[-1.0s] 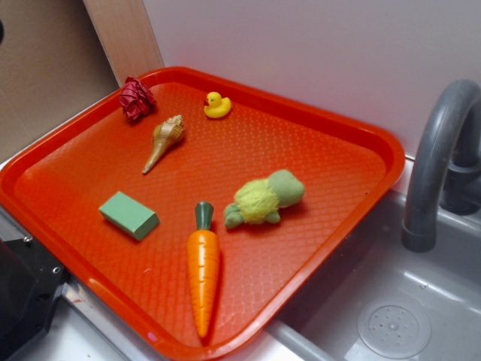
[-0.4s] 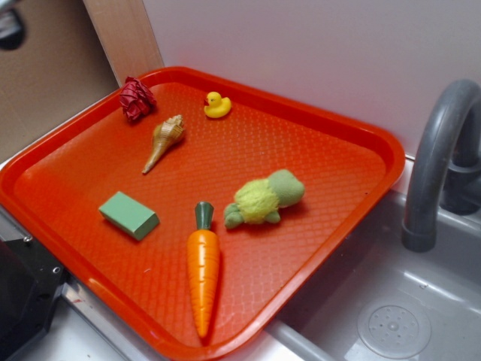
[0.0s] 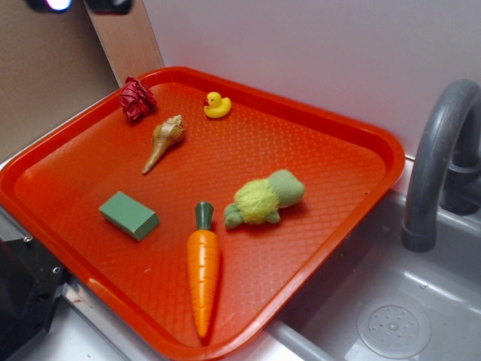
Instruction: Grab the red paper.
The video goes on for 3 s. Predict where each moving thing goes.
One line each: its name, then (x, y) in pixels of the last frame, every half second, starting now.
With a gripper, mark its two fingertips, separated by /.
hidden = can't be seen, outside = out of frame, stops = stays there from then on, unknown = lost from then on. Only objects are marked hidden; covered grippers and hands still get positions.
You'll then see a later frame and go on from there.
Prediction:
robot's right gripper: (66, 11)/(114, 13) (114, 11)/(168, 5) (117, 56)/(167, 49) (122, 95)/(169, 91) (120, 105)/(160, 104) (131, 80)/(159, 90) (124, 88)/(142, 105)

